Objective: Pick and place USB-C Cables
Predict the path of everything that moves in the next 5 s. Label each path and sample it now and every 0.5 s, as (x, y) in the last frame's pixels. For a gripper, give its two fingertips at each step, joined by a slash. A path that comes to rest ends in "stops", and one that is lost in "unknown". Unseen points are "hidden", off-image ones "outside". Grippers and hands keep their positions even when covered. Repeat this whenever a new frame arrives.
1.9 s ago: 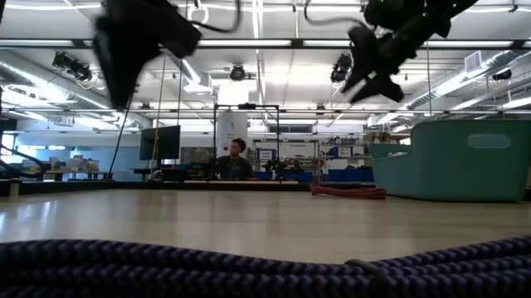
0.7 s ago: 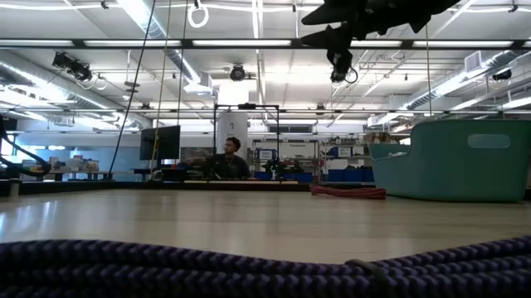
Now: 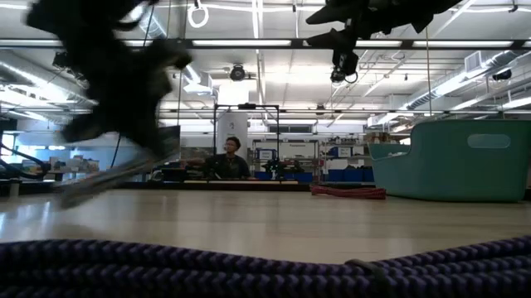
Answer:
grey coiled cable: (114, 178) (291, 33) (288, 25) (285, 16) (285, 10) (289, 10) hidden hidden hidden hidden hidden
robot's left gripper: (156, 161)/(157, 160) (290, 17)/(290, 16) outside outside outside outside (282, 16)/(288, 2) (262, 34)/(268, 22) (252, 34)/(257, 22) (224, 34)/(229, 25) (204, 36)/(209, 27)
robot's right gripper: (308, 22)/(307, 40) (332, 11)/(330, 30) outside/(303, 10) outside/(303, 1) outside/(290, 4) (297, 2)/(297, 3) (356, 58)/(356, 59) (446, 146)/(446, 146) (448, 151)/(459, 151) (336, 75)/(343, 83) (303, 134)/(310, 137)

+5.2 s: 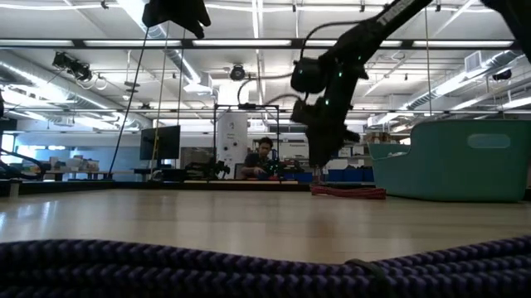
red coiled cable: (348, 192) (348, 184) (354, 139) (395, 95) (421, 112) hidden hidden hidden hidden hidden hidden
robot's left gripper: (204, 36)/(209, 27) (203, 36)/(209, 27) (204, 39)/(211, 32) (204, 39)/(212, 34) (209, 36)/(216, 31) (210, 35)/(218, 29) (210, 35)/(218, 29) (207, 36)/(215, 29) (175, 47)/(179, 43) outside outside
robot's right gripper: (312, 163)/(319, 165) (321, 196)/(326, 196) (307, 114)/(309, 114) (375, 82)/(377, 83) (398, 116)/(401, 117) (399, 173)/(403, 173) (388, 147)/(402, 152) (377, 67)/(382, 83) outside outside outside

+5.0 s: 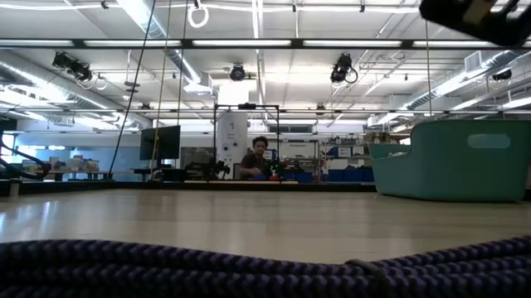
purple braided cable: (265, 273) (265, 273) (276, 262) (354, 98) (409, 47) hidden hidden hidden hidden hidden hidden
robot's left gripper: outside outside outside outside (248, 37)/(252, 27) (248, 46)/(253, 38) (244, 51)/(250, 43) (244, 52)/(250, 43) (244, 52)/(250, 43) (242, 56)/(248, 48) (242, 57)/(248, 49)
robot's right gripper: outside outside/(451, 168) (489, 292)/(466, 284) (443, 62)/(443, 64) (443, 23)/(444, 24) (469, 98)/(472, 99) (446, 141)/(449, 142) (419, 165)/(421, 166) (423, 176)/(433, 178) (391, 93)/(398, 106) outside/(423, 4)

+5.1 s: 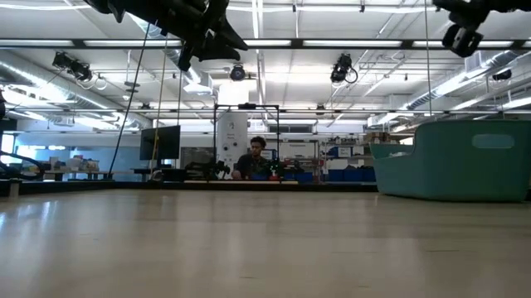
robot's left gripper: (242, 57)/(248, 49) (243, 64)/(250, 55) (246, 67)/(253, 58) (246, 67)/(253, 58) (245, 69)/(252, 60) (251, 65)/(256, 58) (220, 60)/(220, 60) (160, 80)/(160, 80) (150, 68)/(150, 68) (144, 54)/(144, 54) (138, 74)/(138, 74)
robot's right gripper: outside/(432, 3) (445, 6)/(436, 21) (415, 64)/(409, 69) (417, 72)/(412, 76) (413, 84)/(409, 88) stops

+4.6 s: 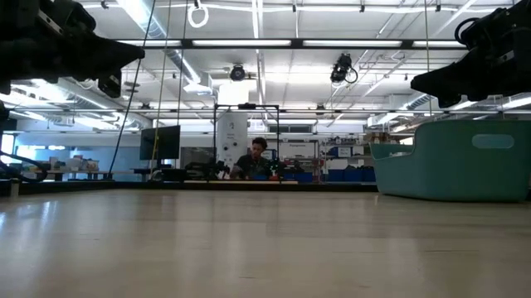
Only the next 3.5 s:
robot's left gripper: (143, 53)/(143, 53) (138, 78)/(138, 77) (140, 70)/(139, 69) (140, 70)/(139, 68) (140, 69)/(139, 67) (140, 69)/(139, 67) (137, 66)/(135, 64) (137, 66)/(134, 64)

